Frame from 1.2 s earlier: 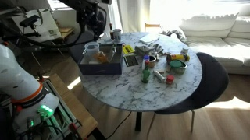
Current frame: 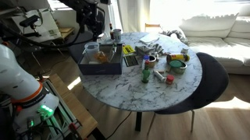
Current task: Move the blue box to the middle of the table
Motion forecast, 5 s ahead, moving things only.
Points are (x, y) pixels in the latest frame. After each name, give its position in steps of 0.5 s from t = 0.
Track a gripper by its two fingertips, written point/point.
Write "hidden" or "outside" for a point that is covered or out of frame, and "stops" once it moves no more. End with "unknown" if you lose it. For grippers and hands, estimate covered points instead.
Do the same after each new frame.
blue open box: (102, 60) (102, 60) (102, 60) (102, 60) (102, 60) (102, 60) (102, 60) (102, 59) (102, 55) (105, 51) (109, 48)
gripper: (95, 41)/(83, 34) (92, 50)/(86, 43) (94, 56)/(91, 49) (95, 56)/(92, 49) (100, 62)/(98, 54) (104, 69)/(103, 61) (105, 72)/(104, 66) (106, 70)/(106, 69) (107, 66)/(107, 66) (107, 58)/(107, 58) (109, 55)/(109, 55)

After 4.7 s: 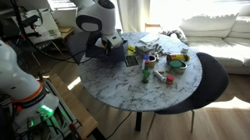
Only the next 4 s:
blue open box: (107, 49) (110, 47) (114, 46) (116, 46) (119, 48) (121, 49) stops
gripper: (108, 56)/(108, 56) (110, 54)/(110, 54) (113, 53)/(113, 53) (115, 53)/(115, 53) (119, 56)/(119, 55) (122, 58)/(122, 58) (123, 60)/(124, 56) (122, 59)/(120, 50) (116, 52)/(110, 44)

